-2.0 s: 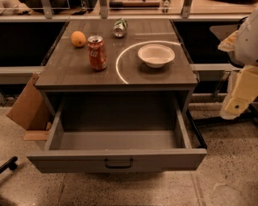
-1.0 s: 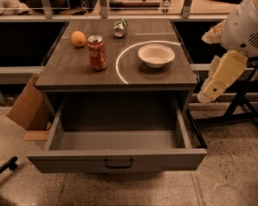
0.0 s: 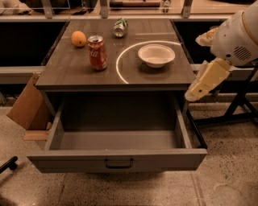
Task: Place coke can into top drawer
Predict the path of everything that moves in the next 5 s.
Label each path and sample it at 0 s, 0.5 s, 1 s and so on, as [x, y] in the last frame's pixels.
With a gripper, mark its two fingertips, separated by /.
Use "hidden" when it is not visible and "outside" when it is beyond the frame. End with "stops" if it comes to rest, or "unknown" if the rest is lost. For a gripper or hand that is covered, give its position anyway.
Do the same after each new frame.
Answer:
yellow-fingered robot gripper: [188, 97]/[197, 41] [174, 91]/[186, 39] [168, 89]/[181, 38] [160, 82]/[174, 34] [148, 74]/[163, 28] [136, 70]/[152, 27] [131, 68]/[148, 26] [121, 64]/[139, 24] [111, 62]/[130, 26] [102, 61]/[122, 28] [97, 61]/[117, 31]

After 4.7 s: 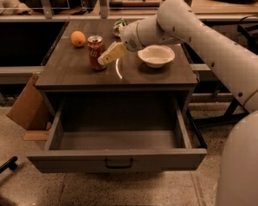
red coke can: [97, 54] [97, 54] [98, 51] [98, 48] [98, 44] [96, 48] [95, 52] [94, 58] [91, 69] [87, 84] [86, 90]
yellow-fingered robot gripper: [100, 61]/[120, 29] [96, 61]/[115, 31] [93, 56]/[108, 35] [92, 50]/[101, 37] [92, 47]/[101, 34] [92, 51]/[100, 37] [91, 56]/[99, 41] [90, 63]/[98, 46] [87, 74]/[95, 56] [83, 90]/[92, 70] [82, 96]/[91, 76]

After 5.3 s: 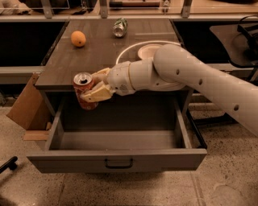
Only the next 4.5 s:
red coke can: [85, 91] [90, 110] [92, 117] [93, 119] [96, 122] [97, 126] [98, 129] [100, 127] [101, 125] [102, 123]
yellow-fingered robot gripper: [81, 97]/[90, 77] [87, 116]/[95, 97] [90, 124]/[96, 105] [91, 125]/[96, 106] [94, 128]/[98, 108] [95, 131]/[100, 112] [96, 134]/[101, 116] [99, 134]/[105, 113] [104, 137]/[112, 106] [107, 138]/[117, 101]

